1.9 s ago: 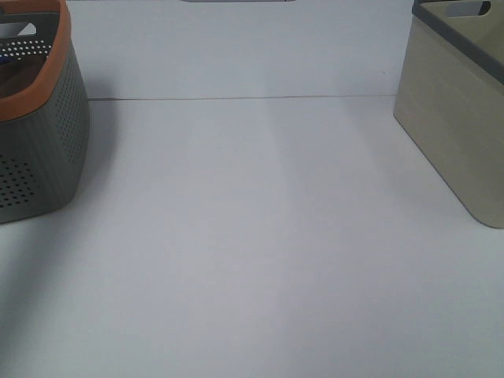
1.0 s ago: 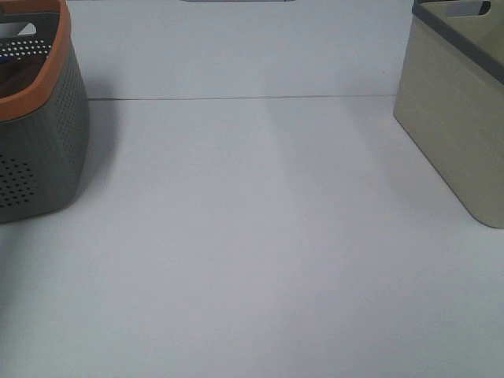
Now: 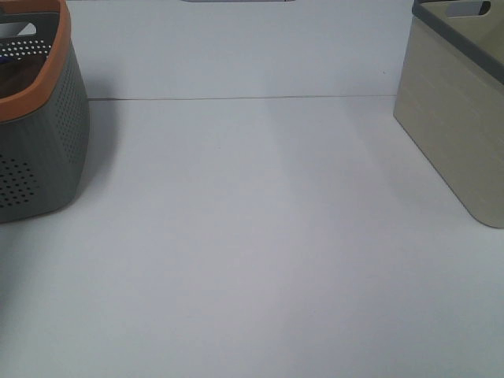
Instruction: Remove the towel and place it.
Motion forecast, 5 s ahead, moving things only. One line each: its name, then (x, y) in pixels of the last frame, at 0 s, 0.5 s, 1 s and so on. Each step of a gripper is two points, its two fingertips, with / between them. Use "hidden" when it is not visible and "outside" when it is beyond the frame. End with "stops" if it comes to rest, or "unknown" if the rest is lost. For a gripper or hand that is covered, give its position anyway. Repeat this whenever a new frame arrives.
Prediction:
brown towel: (14, 78) (14, 78) (14, 78) (14, 78) (10, 81) (6, 83) (21, 61) (80, 21) (166, 23) (243, 48) (298, 65)
right gripper: outside outside outside outside outside outside outside outside (459, 186)/(483, 124) (401, 68)/(425, 39) (362, 46)/(382, 22)

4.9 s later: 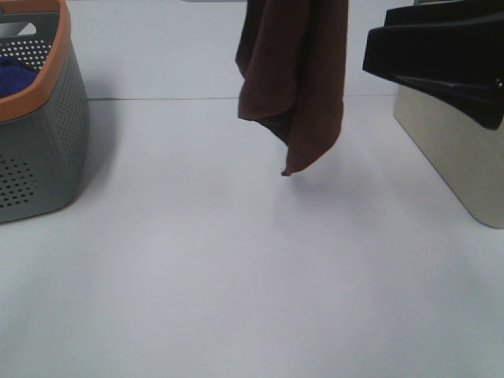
brown towel: (295, 65) (316, 69) (299, 71) (319, 70) (333, 58) (335, 64) (313, 69) (306, 73) (317, 82) (320, 83) (322, 82)
right gripper: (365, 52)/(385, 25) (344, 11)/(363, 4) (319, 2)/(335, 0) (283, 17)/(299, 6) (293, 15)/(307, 5) (311, 12)/(321, 3) (298, 35)/(308, 26) (279, 93)/(287, 83) (277, 119)/(283, 110) (288, 138)/(293, 130) (301, 135)/(304, 129)

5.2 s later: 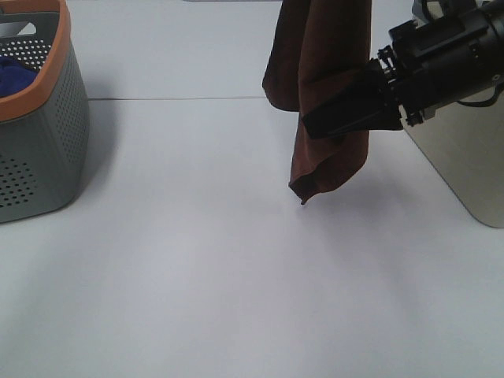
brown towel: (324, 83) (325, 80) (327, 77) (316, 82) (294, 94) (285, 87) (270, 62) (259, 92) (257, 135) (256, 161) (252, 179)
left gripper: outside outside outside outside outside outside outside (195, 74)/(199, 70) (180, 139)/(184, 135) (167, 185)/(171, 181) (161, 199)/(165, 194)
right gripper: (306, 128)/(307, 123) (320, 131)/(320, 125) (335, 136)/(334, 130) (344, 126)/(343, 120) (359, 110)/(358, 104) (350, 67)/(349, 62) (328, 40)/(327, 36) (334, 91)/(332, 87) (342, 148)/(343, 145) (339, 194)/(344, 194) (329, 232)/(343, 231)

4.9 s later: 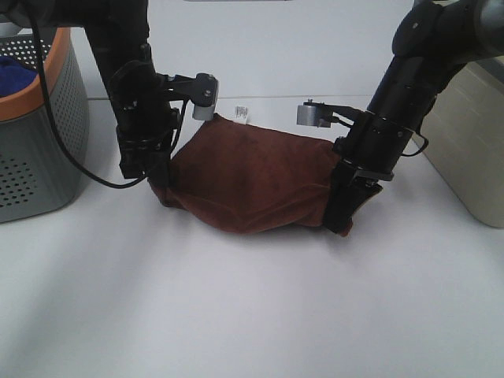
brown towel: (252, 176) (252, 189) stops
left gripper: (163, 195)/(167, 191) (154, 210)/(158, 205) (147, 215)/(156, 207) (158, 179)/(167, 172) (181, 127)/(191, 118) (172, 23)/(182, 13) outside outside outside outside outside
right gripper: (331, 228)/(339, 229) (325, 240)/(352, 236) (320, 233)/(358, 230) (325, 199)/(368, 197) (344, 143)/(396, 142) (418, 30)/(498, 29) outside outside outside outside outside

